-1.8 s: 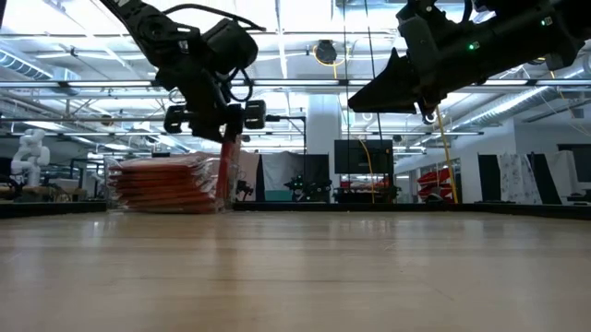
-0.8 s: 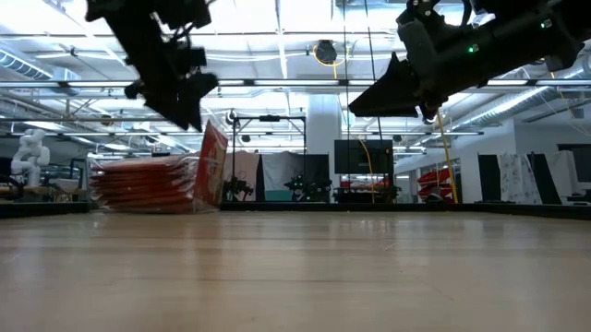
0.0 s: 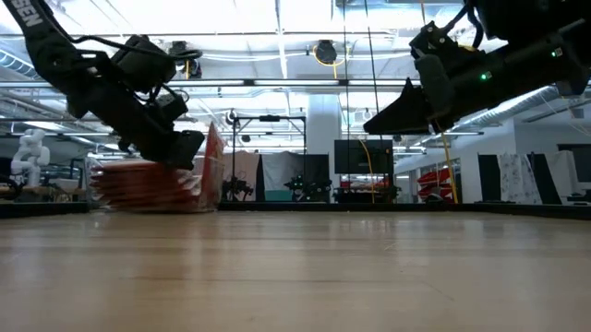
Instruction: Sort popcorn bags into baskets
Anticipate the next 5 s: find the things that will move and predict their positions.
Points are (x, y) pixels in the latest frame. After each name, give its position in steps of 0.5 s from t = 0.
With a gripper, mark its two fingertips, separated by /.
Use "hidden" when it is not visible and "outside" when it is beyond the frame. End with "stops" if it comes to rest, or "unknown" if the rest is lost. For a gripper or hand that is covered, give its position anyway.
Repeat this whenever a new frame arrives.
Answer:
robot's left gripper: (188, 166)/(193, 167) (209, 161)/(212, 161) (137, 191)/(141, 194) (125, 194)/(128, 197) (164, 154)/(165, 154) (160, 98)/(158, 95) (158, 96)/(156, 94) (151, 94)/(150, 94) (149, 94)/(148, 93) (143, 94)/(143, 93) (143, 94)/(143, 94)
robot's right gripper: (364, 129)/(368, 132) (362, 124)/(366, 127) (361, 126)/(365, 128) (361, 128)/(364, 128) (382, 102)/(382, 103) (414, 93)/(414, 93) (436, 116)/(436, 116) (441, 106)/(441, 106) (440, 99)/(440, 99) (455, 100)/(455, 100) (459, 93)/(459, 93)

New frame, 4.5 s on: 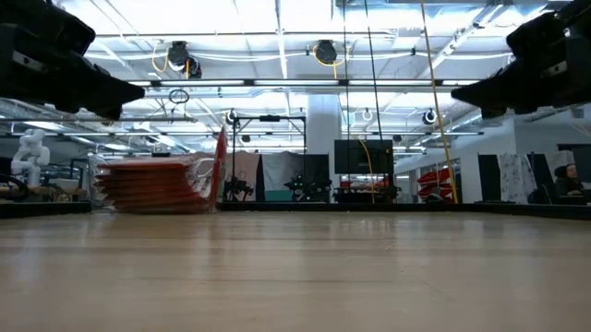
robot's left gripper: (143, 94)/(143, 93) (143, 94)/(143, 94) (131, 53)/(131, 53) (139, 71)/(139, 71) (146, 88)/(144, 87) stops

